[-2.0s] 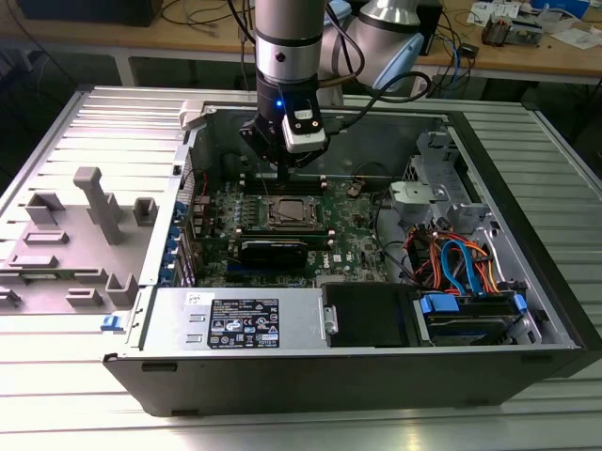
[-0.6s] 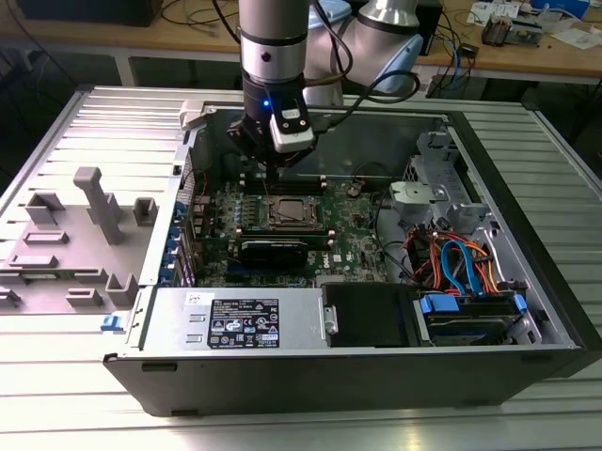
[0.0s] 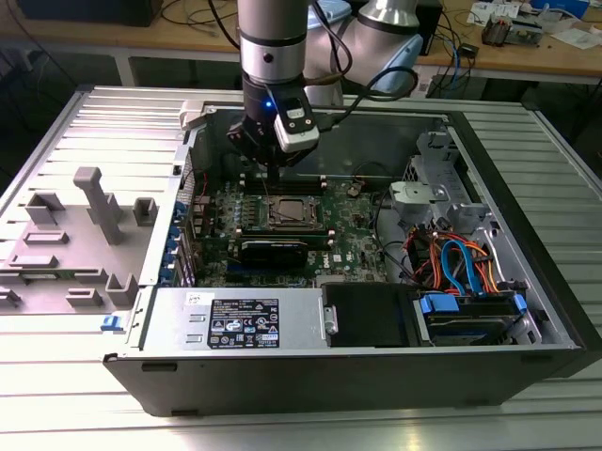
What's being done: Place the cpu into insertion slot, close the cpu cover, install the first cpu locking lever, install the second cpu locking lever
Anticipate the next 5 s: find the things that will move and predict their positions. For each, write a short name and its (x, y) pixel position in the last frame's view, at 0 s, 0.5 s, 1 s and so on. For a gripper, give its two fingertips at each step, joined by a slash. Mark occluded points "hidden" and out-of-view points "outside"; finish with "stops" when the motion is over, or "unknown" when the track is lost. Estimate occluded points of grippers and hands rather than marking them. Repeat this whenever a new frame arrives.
gripper: (274, 182)/(273, 182) (274, 183)/(274, 183) (274, 183)/(274, 183) (274, 183)/(274, 183) (274, 183)/(274, 183) (273, 183)/(273, 183) (273, 183)/(273, 183) (263, 183)/(262, 183) (256, 183)/(255, 183) (251, 183)/(251, 183) (251, 181)/(251, 181)

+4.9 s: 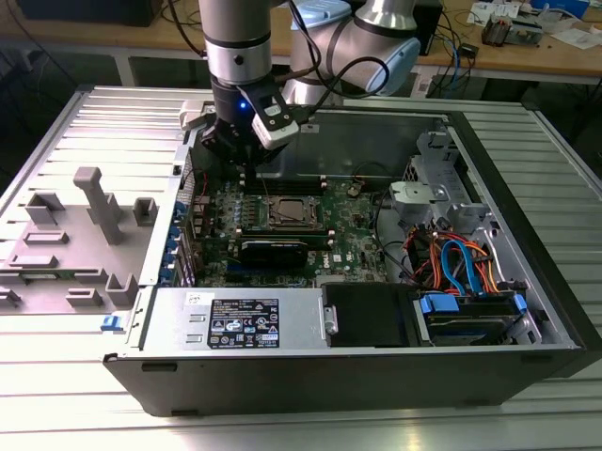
gripper: (251, 181)/(251, 181) (251, 181)/(251, 181) (250, 181)/(250, 181) (250, 180)/(250, 180) (250, 179)/(250, 179) (251, 177)/(250, 177) (251, 174)/(251, 175) (253, 174)/(252, 174) (258, 174)/(258, 174) (262, 175)/(262, 175) (263, 175)/(262, 175)

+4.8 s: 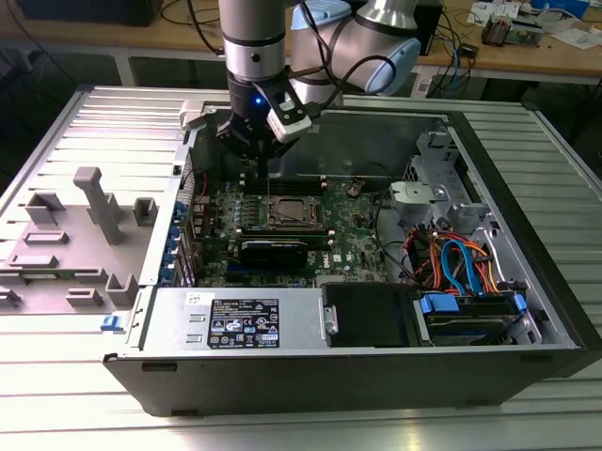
thin metal CPU locking lever: (268, 179) (269, 179) (269, 179) (270, 179) (278, 183) (287, 187) stops
gripper: (262, 175)/(262, 175) (263, 175)/(263, 175) (265, 175)/(264, 175) (265, 175)/(264, 175) (265, 175)/(265, 175) (271, 175)/(271, 175) (274, 177)/(273, 177) (275, 180)/(275, 180) (279, 180)/(279, 180) (283, 181)/(283, 181) (287, 182)/(287, 182)

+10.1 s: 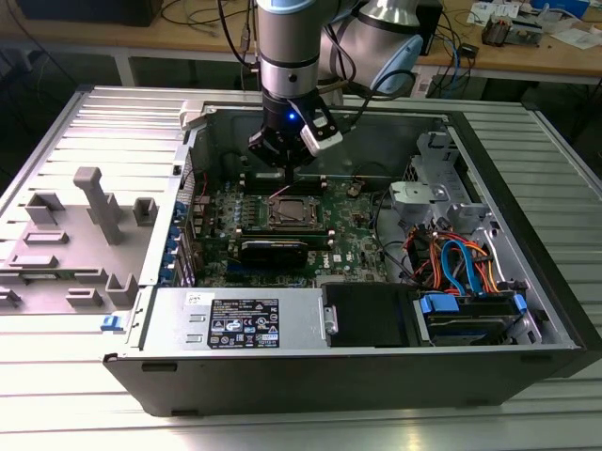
gripper: (289, 181)/(288, 181) (289, 181)/(288, 181) (289, 180)/(288, 180) (289, 180)/(288, 180) (290, 180)/(290, 180) (291, 181)/(291, 181) (293, 182)/(293, 182) (294, 183)/(294, 183) (296, 185)/(296, 185) (298, 187)/(298, 187) (299, 190)/(299, 190)

